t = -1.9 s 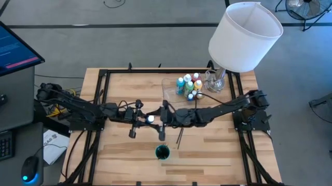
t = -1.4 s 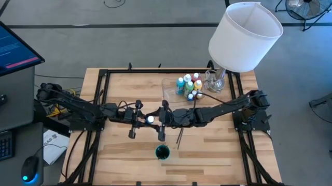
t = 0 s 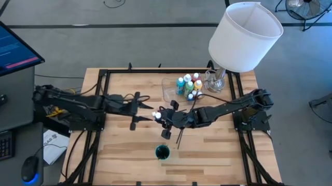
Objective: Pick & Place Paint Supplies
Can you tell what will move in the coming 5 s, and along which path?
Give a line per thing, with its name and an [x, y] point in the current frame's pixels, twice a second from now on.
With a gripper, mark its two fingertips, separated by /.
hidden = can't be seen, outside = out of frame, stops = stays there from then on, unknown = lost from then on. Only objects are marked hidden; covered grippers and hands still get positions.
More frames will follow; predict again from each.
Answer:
small dark blue paint bottle: [158, 117] [159, 117] [159, 117] [159, 116] [159, 116] [159, 116] [159, 116] [160, 115] [162, 109] [177, 98] [179, 96]
robot's left gripper: [153, 110]/[152, 117] [158, 109]/[157, 116] [160, 110]/[159, 117] [160, 112]/[159, 118] [160, 113]/[159, 118] [164, 112]/[163, 117] [163, 112]/[162, 116] [163, 111]/[163, 112] [164, 106]/[164, 107] [179, 96]/[179, 97] [183, 89]/[184, 90]
robot's right gripper: [155, 119]/[156, 115] [156, 119]/[158, 115] [156, 118]/[157, 114] [156, 118]/[157, 114] [156, 118]/[158, 114] [157, 118]/[158, 114] [157, 118]/[158, 114] [158, 120]/[160, 114] [174, 120]/[179, 112] [186, 126]/[191, 118] [188, 144]/[190, 135]

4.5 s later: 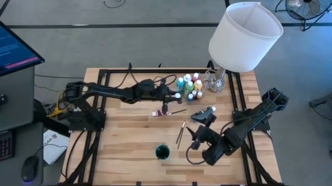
robot's left gripper: [179, 96]/[179, 97] [183, 89]/[184, 90] [184, 89]/[184, 89] [185, 91]/[185, 92] [185, 94]/[186, 95] [184, 96]/[185, 96] [184, 96]/[185, 97] [185, 95]/[185, 96] [185, 93]/[185, 94] [183, 95]/[184, 96] [184, 96]/[184, 96]
robot's right gripper: [186, 126]/[191, 118] [188, 144]/[190, 135] [186, 163]/[183, 153] [189, 165]/[187, 155] stops

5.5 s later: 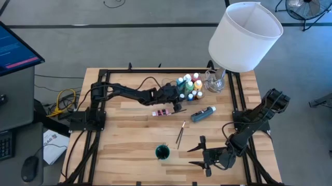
robot's left gripper: [183, 96]/[183, 97] [182, 96]/[183, 97] [181, 95]/[183, 98] [180, 95]/[182, 100] [179, 95]/[181, 99] [179, 95]/[181, 99] [179, 93]/[181, 98] [175, 94]/[176, 98] [177, 94]/[178, 98] [178, 95]/[179, 99] [176, 102]/[176, 107]

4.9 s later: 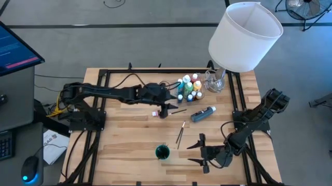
large grey paint bottle: [203, 114] [203, 114] [203, 114] [203, 114] [203, 114] [203, 114] [202, 115] [199, 118] [194, 121] [191, 125] [190, 126]
robot's left gripper: [177, 100]/[177, 105] [172, 116]/[171, 121] [168, 119]/[169, 123] [174, 115]/[174, 120] [175, 120]/[175, 126] [174, 124]/[174, 130] [173, 126]/[172, 131] [173, 126]/[172, 131] [173, 127]/[172, 132] [173, 131]/[171, 136] [173, 131]/[171, 137]
robot's right gripper: [187, 159]/[187, 149] [186, 157]/[186, 147] [185, 156]/[185, 146] [186, 143]/[188, 135] [198, 113]/[205, 110] [205, 107]/[213, 107] [206, 110]/[214, 110] [202, 112]/[209, 111] [194, 115]/[200, 113] [190, 117]/[196, 114] [191, 133]/[196, 129]

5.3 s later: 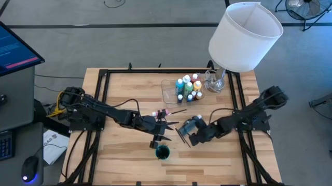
large grey paint bottle: [190, 126] [190, 125] [190, 125] [190, 125] [189, 124] [189, 123] [188, 122] [187, 120] stops
robot's left gripper: [173, 132]/[171, 137] [172, 132]/[171, 137] [175, 116]/[175, 122] [180, 119]/[180, 124] [180, 121]/[180, 126] [180, 121]/[180, 126] [179, 117]/[179, 122] [173, 115]/[173, 120] [166, 111]/[166, 116] [171, 111]/[171, 116] [177, 114]/[177, 118]
robot's right gripper: [190, 138]/[196, 135] [177, 136]/[182, 132] [184, 126]/[189, 121] [194, 128]/[199, 123] [189, 135]/[193, 129] [187, 134]/[192, 129] [180, 134]/[183, 129] [174, 135]/[177, 129] [180, 134]/[184, 129] [178, 132]/[182, 127] [178, 129]/[182, 124]

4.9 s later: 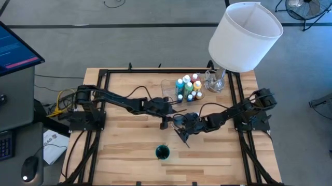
robot's left gripper: [176, 114]/[176, 118] [176, 114]/[176, 119] [172, 116]/[172, 121] [170, 109]/[171, 113] [170, 104]/[170, 108] [173, 113]/[173, 117] [175, 114]/[174, 119] [175, 114]/[174, 118] [174, 114]/[174, 119] stops
robot's right gripper: [178, 130]/[182, 125] [175, 129]/[179, 124] [175, 130]/[179, 124] [175, 131]/[179, 126] [175, 131]/[179, 126] [174, 131]/[177, 125] [172, 130]/[176, 124] [184, 122]/[190, 118] [197, 114]/[204, 112] [197, 112]/[204, 110] [193, 116]/[199, 114]

